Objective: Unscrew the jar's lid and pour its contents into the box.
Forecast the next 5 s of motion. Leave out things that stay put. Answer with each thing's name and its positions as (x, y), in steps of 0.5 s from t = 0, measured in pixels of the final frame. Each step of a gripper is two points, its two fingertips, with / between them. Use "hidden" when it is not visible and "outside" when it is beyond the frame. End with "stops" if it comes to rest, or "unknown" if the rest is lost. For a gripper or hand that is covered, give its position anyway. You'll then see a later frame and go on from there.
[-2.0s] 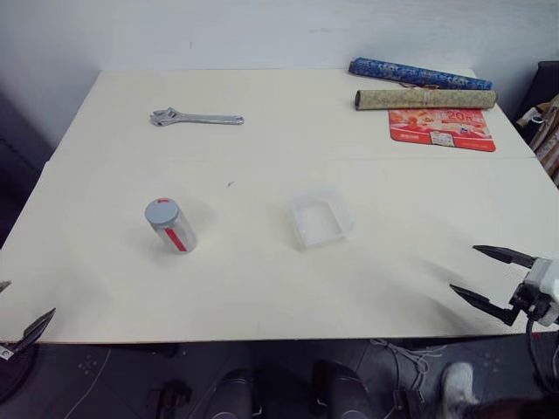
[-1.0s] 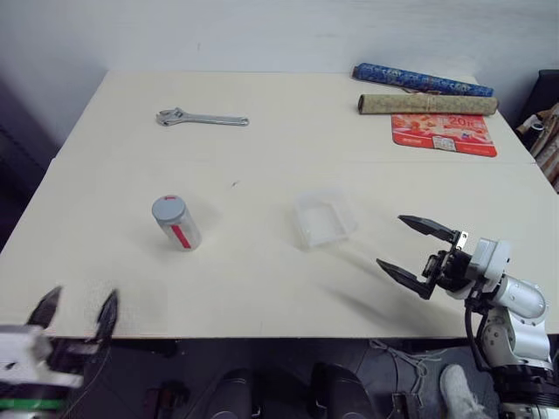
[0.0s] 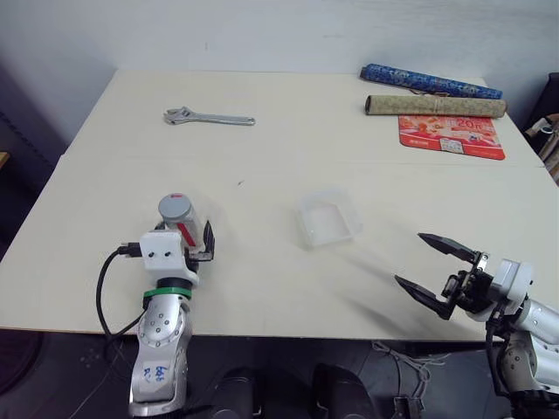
silver jar with red stripe: (182, 223) (190, 221) (188, 199) (253, 211) (270, 213) (273, 216) (283, 237) (276, 207) (282, 211) (279, 210) (279, 216)
grey lid with red mark: (175, 207) (185, 205) (176, 183) (247, 188) (266, 190) (272, 193) (285, 217) (273, 181) (282, 185) (279, 184) (279, 193)
left gripper: (164, 220)/(208, 220) (170, 209)/(210, 206) (176, 183)/(208, 191) (254, 188)/(273, 217) (273, 188)/(288, 223) (279, 189)/(295, 224) (292, 211)/(303, 257) (283, 183)/(298, 218) (290, 188)/(304, 221) (287, 188)/(301, 218) (287, 195)/(301, 227)
right gripper: (418, 234)/(394, 276) (416, 226)/(390, 268) (389, 211)/(366, 254) (295, 156)/(278, 207) (261, 160)/(248, 210) (260, 171)/(252, 204) (262, 196)/(274, 238) (278, 143)/(279, 203) (260, 141)/(245, 195) (276, 148)/(269, 196) (313, 143)/(308, 186)

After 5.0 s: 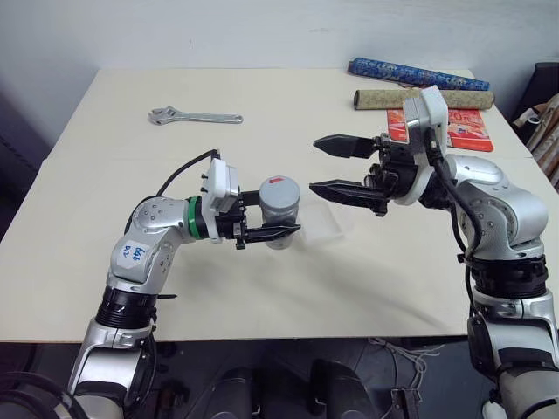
silver jar with red stripe: (279, 216) (280, 216) (280, 216) (280, 216) (281, 216) (275, 213) (252, 195) (257, 166) (293, 147) (330, 129) (340, 142)
grey lid with red mark: (279, 193) (281, 192) (280, 191) (280, 192) (281, 191) (306, 186) (410, 204) (442, 241) (452, 248) (457, 251) (459, 251)
left gripper: (287, 195)/(301, 227) (288, 195)/(303, 227) (288, 194)/(302, 225) (287, 195)/(302, 225) (288, 194)/(303, 226) (283, 191)/(299, 223) (257, 176)/(274, 203) (264, 151)/(278, 172) (304, 134)/(308, 148) (344, 132)/(358, 125) (354, 145)/(367, 147)
right gripper: (313, 143)/(308, 186) (259, 153)/(245, 202) (271, 155)/(263, 204) (279, 160)/(276, 205) (267, 168)/(264, 206) (286, 167)/(282, 197) (408, 184)/(390, 204) (451, 212)/(421, 232) (424, 204)/(400, 240) (438, 212)/(409, 243) (437, 218)/(406, 245)

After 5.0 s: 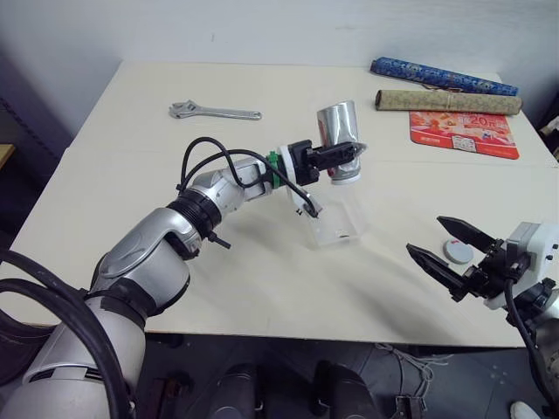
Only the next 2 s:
silver jar with red stripe: (340, 142) (287, 162) (171, 178) (127, 212) (122, 214)
grey lid with red mark: (459, 251) (451, 248) (439, 241) (446, 245) (445, 244)
small dark piece: (343, 237) (339, 234) (331, 232) (336, 233) (335, 233)
left gripper: (354, 145)/(367, 147) (291, 162)/(307, 147) (165, 166)/(192, 171) (114, 208)/(144, 208) (104, 249)/(141, 251)
right gripper: (437, 218)/(406, 245) (429, 220)/(400, 251) (398, 215)/(373, 259) (383, 227)/(365, 275) (425, 243)/(400, 282)

